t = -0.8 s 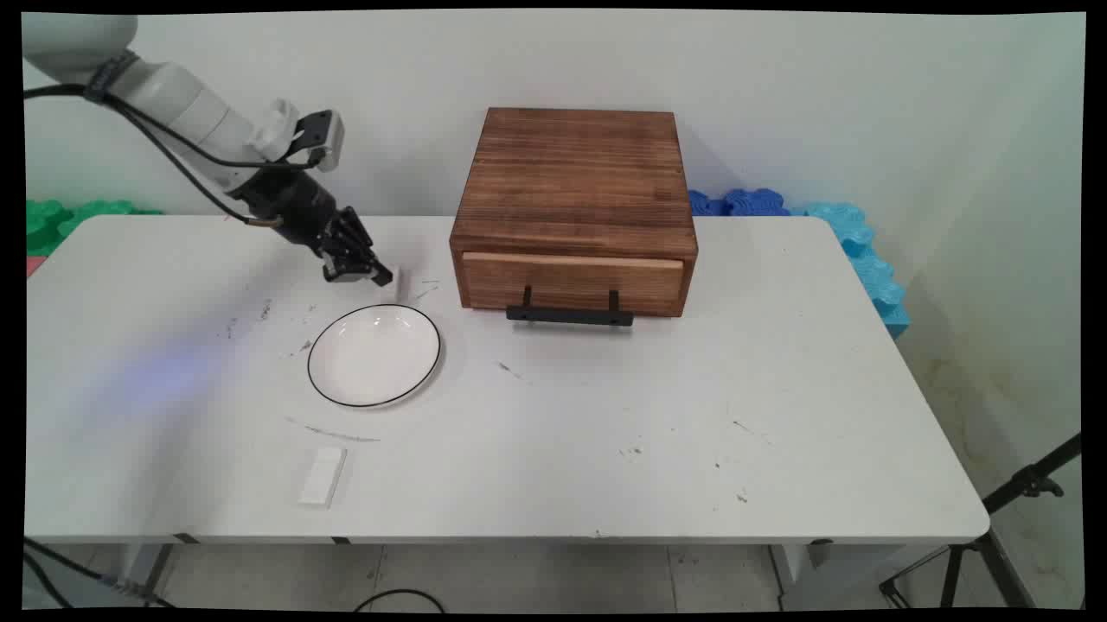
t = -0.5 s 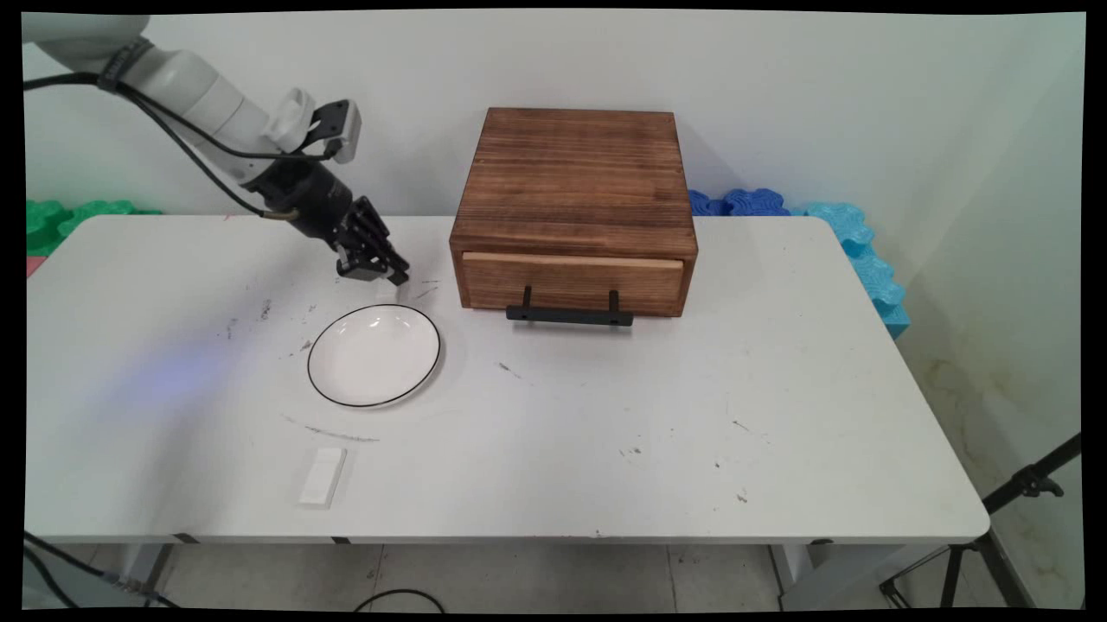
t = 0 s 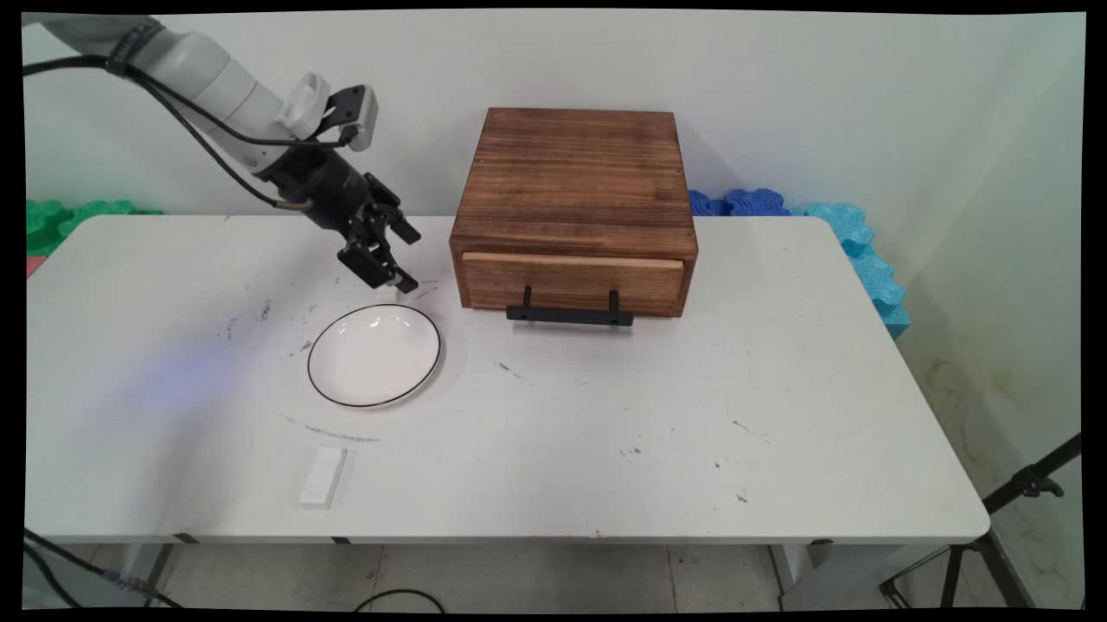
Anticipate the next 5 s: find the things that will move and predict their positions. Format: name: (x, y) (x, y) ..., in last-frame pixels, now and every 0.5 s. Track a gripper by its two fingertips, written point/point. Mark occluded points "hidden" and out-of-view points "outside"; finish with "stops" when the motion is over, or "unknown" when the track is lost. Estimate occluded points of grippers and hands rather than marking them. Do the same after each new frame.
robot gripper: (413, 289)/(419, 238) (428, 282)/(433, 229) (461, 280)/(464, 226) (495, 279)/(495, 224) (527, 281)/(525, 225) (549, 300)/(546, 245) (559, 321)/(555, 265) (565, 337)/(561, 282) (568, 349)/(563, 293) (569, 360)/(564, 305) (567, 370)/(562, 313)

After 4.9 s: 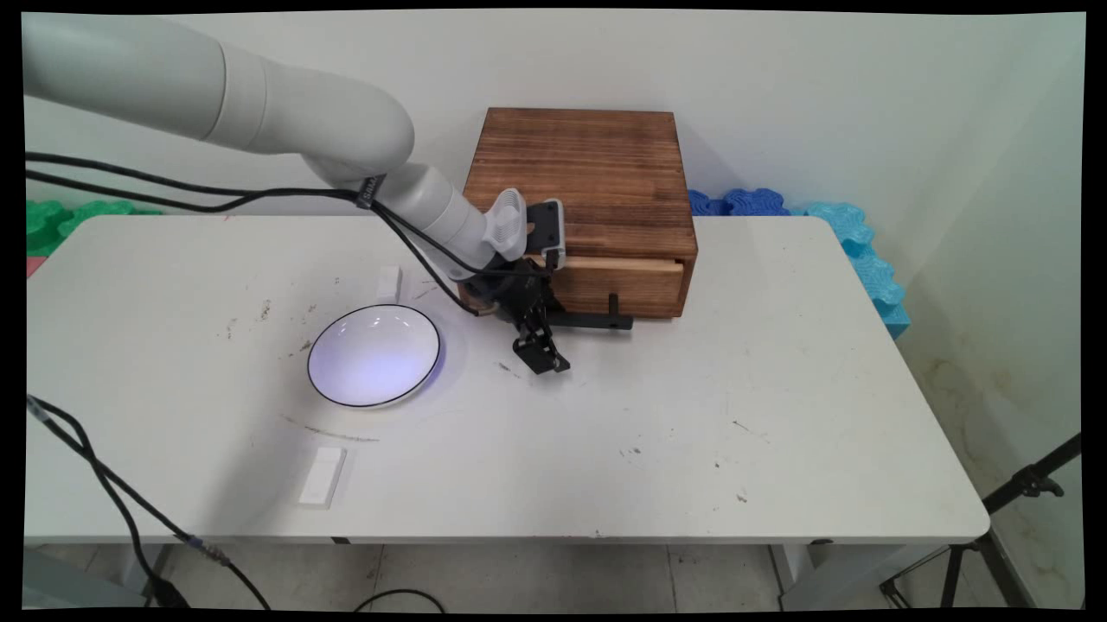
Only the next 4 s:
wooden drawer with black handle: (571, 289) (571, 297) (571, 308) (572, 320) (573, 331) (573, 342) (573, 353) (573, 362) (573, 371)
robot gripper: (567, 368)/(562, 311) (566, 382)/(562, 324) (558, 407)/(556, 345) (549, 436)/(550, 369) (546, 463)/(547, 392) (549, 490)/(551, 416) (553, 516)/(557, 438) (555, 540)/(560, 458) (557, 565)/(564, 479)

